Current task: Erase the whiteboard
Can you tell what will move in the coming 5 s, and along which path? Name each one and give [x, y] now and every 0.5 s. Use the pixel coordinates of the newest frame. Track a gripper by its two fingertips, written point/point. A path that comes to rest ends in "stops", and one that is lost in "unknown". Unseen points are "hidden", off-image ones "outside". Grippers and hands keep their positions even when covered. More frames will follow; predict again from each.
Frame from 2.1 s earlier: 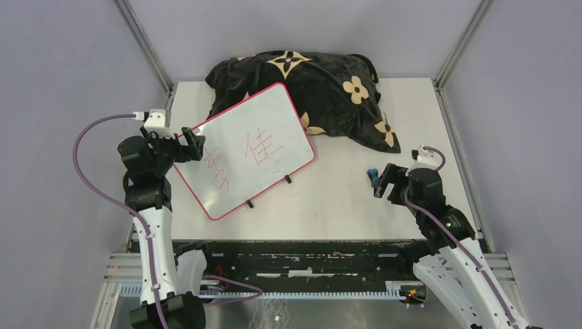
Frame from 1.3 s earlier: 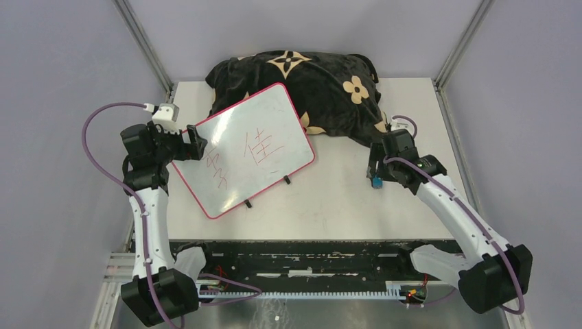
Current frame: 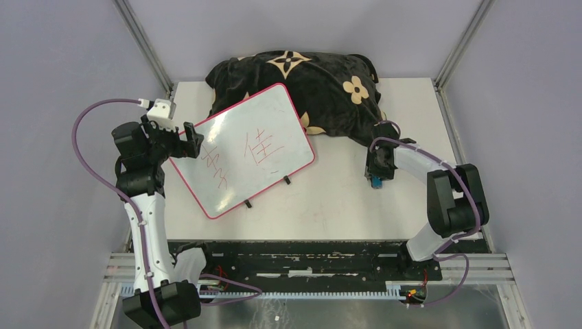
small blue eraser: [375, 179] [370, 179] [353, 180] [352, 180] [350, 182] [347, 184] [345, 184] [342, 182] [335, 172] [316, 144] [266, 138]
robot's left gripper: [175, 131]/[202, 135] [176, 130]/[203, 135] [192, 121]/[213, 129] [189, 112]/[208, 121] [165, 124]/[179, 130] [173, 139]/[183, 146] [177, 144]/[183, 149] [181, 146]/[183, 147] stops
robot's right gripper: [369, 176]/[381, 178] [370, 177]/[370, 177] [354, 179]/[354, 179] [352, 180]/[352, 180] [349, 182]/[349, 182] [347, 183]/[347, 183] [345, 183]/[345, 183] [342, 183]/[342, 183] [337, 173]/[337, 173] [317, 142]/[317, 142] [275, 125]/[275, 125]

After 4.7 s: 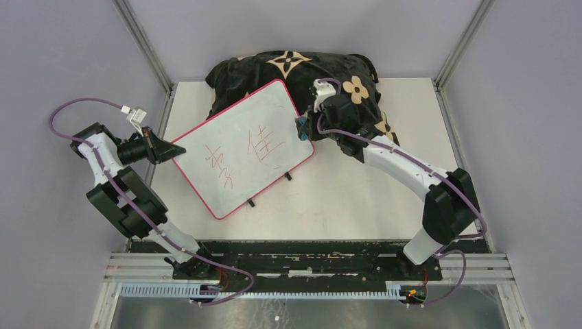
small blue eraser: [302, 128] [240, 145] [204, 181] [214, 162] [224, 141] [229, 131] [222, 153] [213, 176] [221, 165] [233, 144] [218, 160]
robot's right gripper: [303, 127]/[303, 127] [241, 143]/[241, 143] [207, 176]/[207, 176] [203, 166]/[203, 166] [215, 142]/[215, 142] [235, 122]/[235, 122] [222, 149]/[222, 149] [213, 170]/[213, 170] [224, 151]/[224, 151] [240, 133]/[240, 133] [217, 154]/[217, 154]

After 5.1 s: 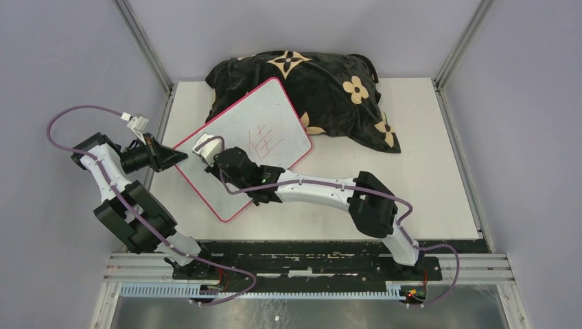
small blue eraser: [212, 167] [209, 176] [248, 126] [235, 149] [226, 173] [232, 163] [246, 139] [216, 165] [211, 175] [237, 148] [239, 154]
robot's right gripper: [213, 162]/[213, 162] [211, 168]/[211, 168] [249, 123]/[249, 123] [242, 136]/[242, 136] [226, 180]/[226, 180] [232, 169]/[232, 169] [250, 138]/[250, 138] [220, 159]/[220, 159] [213, 174]/[213, 174] [241, 144]/[241, 144] [242, 148]/[242, 148]

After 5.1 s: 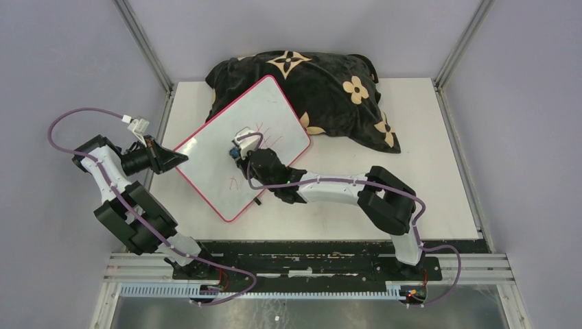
small blue eraser: [237, 157] [221, 191] [256, 161] [245, 169] [225, 199] [246, 181] [271, 152] [290, 128] [278, 135] [247, 149] [269, 132]
robot's right gripper: [238, 158]/[238, 158] [223, 190]/[223, 190] [256, 162]/[256, 162] [250, 166]/[250, 166] [225, 200]/[225, 200] [250, 175]/[250, 175] [271, 151]/[271, 151] [295, 124]/[295, 124] [279, 134]/[279, 134] [247, 150]/[247, 150] [269, 131]/[269, 131]

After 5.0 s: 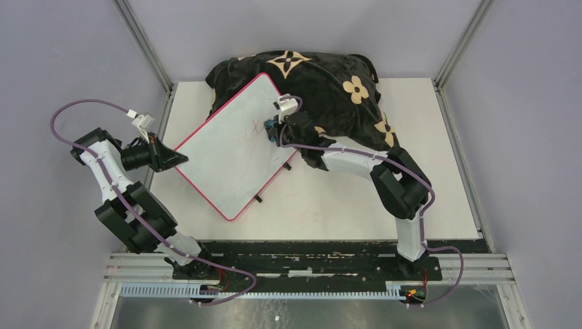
small blue eraser: [271, 131] [283, 132] [261, 148] [241, 153] [239, 140] [282, 116] [258, 131] [241, 146] [266, 123] [255, 123] [235, 129]
robot's right gripper: [273, 129]/[273, 129] [287, 129]/[287, 129] [263, 147]/[263, 147] [224, 165]/[224, 165] [239, 138]/[239, 138] [288, 112]/[288, 112] [260, 130]/[260, 130] [240, 148]/[240, 148] [273, 120]/[273, 120] [252, 124]/[252, 124] [237, 126]/[237, 126]

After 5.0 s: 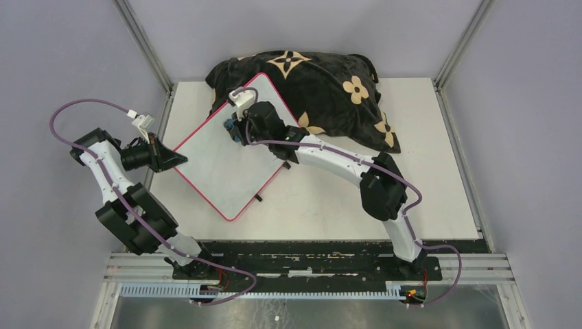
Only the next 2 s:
small blue eraser: [232, 130] [282, 117] [301, 127] [319, 156] [329, 184]
robot's left gripper: [186, 158]/[187, 159] [186, 158]/[187, 159] [175, 151]/[189, 161] [169, 138]/[190, 150] [172, 145]/[198, 154]
robot's right gripper: [236, 128]/[236, 128] [292, 118]/[292, 118] [298, 117]/[298, 117] [328, 160]/[332, 159] [328, 179]/[353, 173]

